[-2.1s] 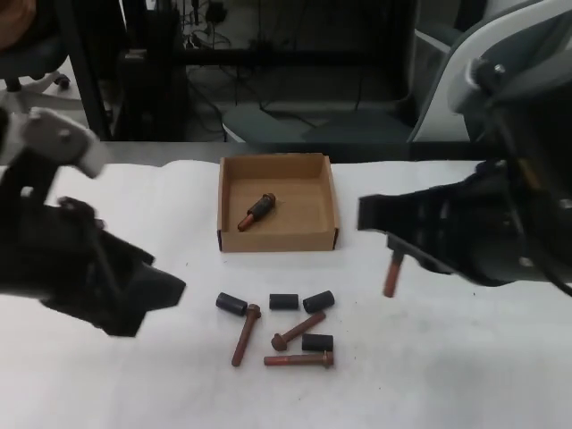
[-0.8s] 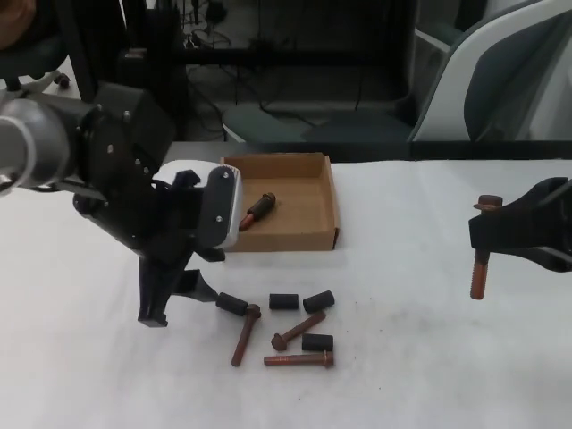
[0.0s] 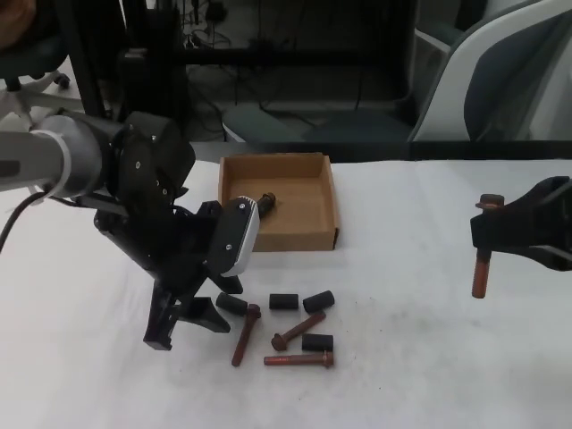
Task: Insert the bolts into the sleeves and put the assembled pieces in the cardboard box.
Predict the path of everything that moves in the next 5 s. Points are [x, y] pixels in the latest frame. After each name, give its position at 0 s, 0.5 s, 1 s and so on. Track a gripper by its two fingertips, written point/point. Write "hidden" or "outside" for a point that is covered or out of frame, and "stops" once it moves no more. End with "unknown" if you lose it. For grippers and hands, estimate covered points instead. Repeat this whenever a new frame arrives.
rusty flanged bolt: [485, 246] [485, 247] [485, 248] [485, 248] [486, 248] [488, 239] [490, 202] [492, 164] [475, 145] [378, 131] [347, 115]
black cylindrical sleeve: [231, 304] [233, 302] [233, 302] [234, 302] [235, 302] [236, 301] hidden hidden [246, 279] [286, 257] [299, 217]
robot's left gripper: [237, 292]/[224, 330] [239, 294]/[224, 331] [242, 290]/[226, 325] [245, 286]/[232, 316] [252, 290]/[240, 315] [244, 297]/[236, 314] [221, 280]/[215, 298] [289, 254]/[294, 274] [244, 274]/[260, 294] [283, 239]/[299, 258] [302, 197]/[319, 213]
robot's right gripper: [484, 235]/[495, 234] [484, 237]/[495, 236] [484, 238]/[495, 237] [484, 238]/[495, 237] [484, 238]/[495, 237] [486, 237]/[497, 236] [506, 223]/[517, 222] [501, 155]/[512, 156] [489, 131]/[499, 133] [382, 118]/[390, 122] [352, 103]/[359, 108]

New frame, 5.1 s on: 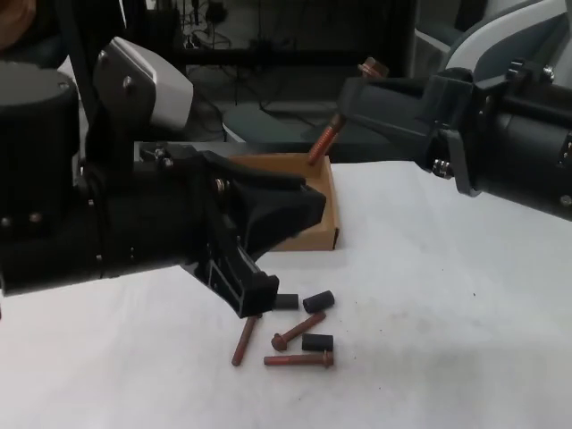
rusty flanged bolt: [345, 112] [338, 130] [336, 134] [336, 133] [335, 134] [329, 140] [327, 140] [325, 139] [324, 139] stops
black cylindrical sleeve: [299, 208] [296, 206] [297, 207] [299, 205] [299, 206] [298, 212] [299, 214] [296, 213] [292, 210] [288, 208] [290, 206]
robot's left gripper: [299, 193]/[316, 209] [293, 188]/[311, 204] [294, 190]/[311, 204] [296, 186]/[314, 200] [298, 187]/[315, 200] [297, 195]/[315, 208] [302, 199]/[318, 213] [285, 189]/[301, 202] [285, 190]/[301, 203] [286, 191]/[302, 204] [288, 186]/[304, 199]
robot's right gripper: [351, 104]/[359, 108] [343, 125]/[351, 128] [342, 127]/[350, 129] [338, 128]/[346, 129] [336, 129]/[344, 130] [329, 136]/[337, 137] [328, 129]/[337, 130] [329, 131]/[337, 132] [327, 134]/[336, 134] [324, 132]/[333, 133] [323, 127]/[331, 128]

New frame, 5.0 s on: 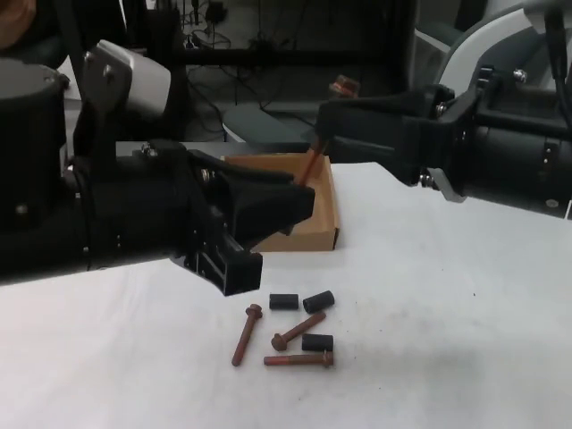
rusty flanged bolt: [323, 135] [324, 122] [315, 139] [302, 165] [302, 160] [304, 152] [316, 154] [332, 152] [331, 148] [320, 148] [319, 146]
black cylindrical sleeve: [290, 206] [290, 196] [297, 196] [305, 194] [301, 208] [295, 229] [293, 229] [291, 224] stops
robot's left gripper: [288, 186]/[304, 199] [289, 177]/[306, 190] [293, 183]/[309, 196] [304, 173]/[320, 187] [299, 197]/[315, 211] [295, 210]/[311, 225] [287, 223]/[303, 238] [291, 209]/[306, 224] [290, 208]/[306, 222] [290, 208]/[306, 222] [291, 203]/[307, 217]
robot's right gripper: [323, 127]/[331, 128] [324, 118]/[332, 119] [320, 121]/[328, 122] [302, 152]/[309, 152] [300, 155]/[307, 154] [305, 142]/[313, 142] [331, 136]/[338, 136] [333, 142]/[341, 141] [332, 139]/[340, 139] [324, 134]/[331, 134] [322, 134]/[330, 134]

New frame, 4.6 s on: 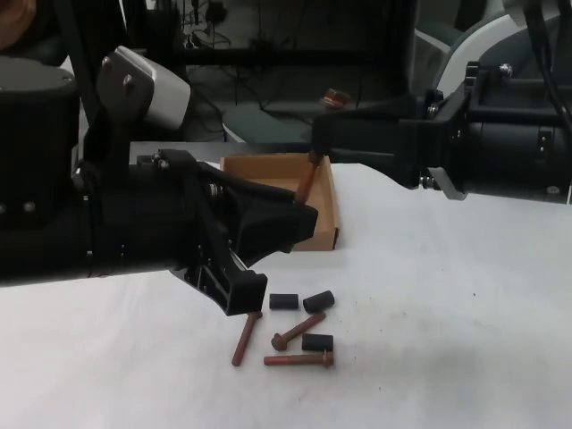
rusty flanged bolt: [318, 147] [320, 146] [320, 151] [316, 161] [306, 187] [291, 207] [270, 217] [258, 177] [271, 197] hidden hidden
black cylindrical sleeve: [291, 223] [293, 217] [298, 203] [302, 194] [302, 193] [294, 196] [276, 204] [264, 168] hidden hidden hidden
robot's left gripper: [290, 208]/[306, 222] [292, 199]/[308, 213] [294, 179]/[310, 193] [297, 172]/[314, 185] [297, 176]/[314, 189] [295, 169]/[312, 182] [272, 189]/[289, 205] [262, 162]/[276, 169] [274, 180]/[287, 186] [293, 206]/[305, 212] [285, 210]/[324, 229]
robot's right gripper: [323, 134]/[330, 135] [323, 132]/[330, 132] [323, 135]/[330, 135] [314, 160]/[322, 159] [307, 168]/[316, 167] [289, 161]/[347, 160] [342, 176]/[400, 175] [418, 322]/[475, 293] [436, 328]/[492, 305] [430, 322]/[484, 300] [428, 322]/[482, 302]

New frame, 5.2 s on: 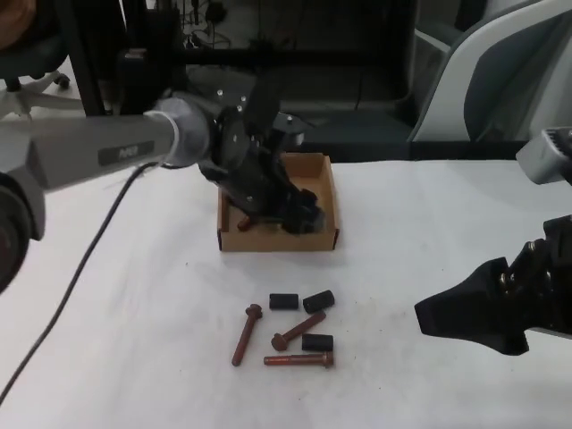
robot's left gripper: [273, 207]/[314, 226] [264, 152]/[310, 170] [201, 236]/[254, 265] [137, 337]/[196, 372] [130, 333]/[191, 367] [128, 327]/[187, 369] [129, 324]/[185, 372] [130, 322]/[185, 373] [142, 283]/[198, 334] [144, 285]/[200, 335] [146, 286]/[202, 336]
robot's right gripper: [427, 322]/[482, 303] [455, 299]/[513, 280] [544, 331]/outside [534, 406]/outside [519, 379]/outside [481, 354]/[542, 354] [380, 357]/[442, 368] [310, 360]/[340, 296] [365, 386]/[353, 321] [340, 335]/[338, 284] [327, 344]/[325, 294]

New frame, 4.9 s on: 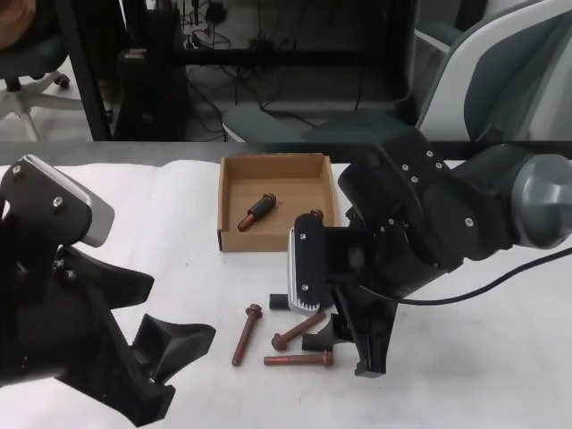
black cylindrical sleeve: [317, 342] [317, 342] [317, 342] [317, 342] [317, 342] [317, 350] [315, 340] [327, 297] [400, 324] [446, 339] [449, 338]
rusty flanged bolt: [299, 360] [299, 360] [299, 360] [300, 365] [299, 372] [298, 377] stops
robot's left gripper: [146, 286]/[202, 335] [146, 286]/[202, 336] [147, 285]/[203, 335] [147, 285]/[203, 335] [146, 285]/[202, 334] [146, 285]/[202, 334] [146, 285]/[202, 334] [145, 297]/[186, 371] [201, 278]/[206, 359] [274, 281]/[272, 339] [305, 356]/[289, 411]
robot's right gripper: [328, 344]/[326, 293] [322, 344]/[320, 306] [320, 349]/[318, 311] [321, 357]/[318, 319] [325, 370]/[321, 332] [323, 380]/[319, 343] [322, 371]/[320, 352] [320, 299]/[326, 280] [391, 335]/[404, 318] [447, 351]/[462, 336] [446, 355]/[460, 339]

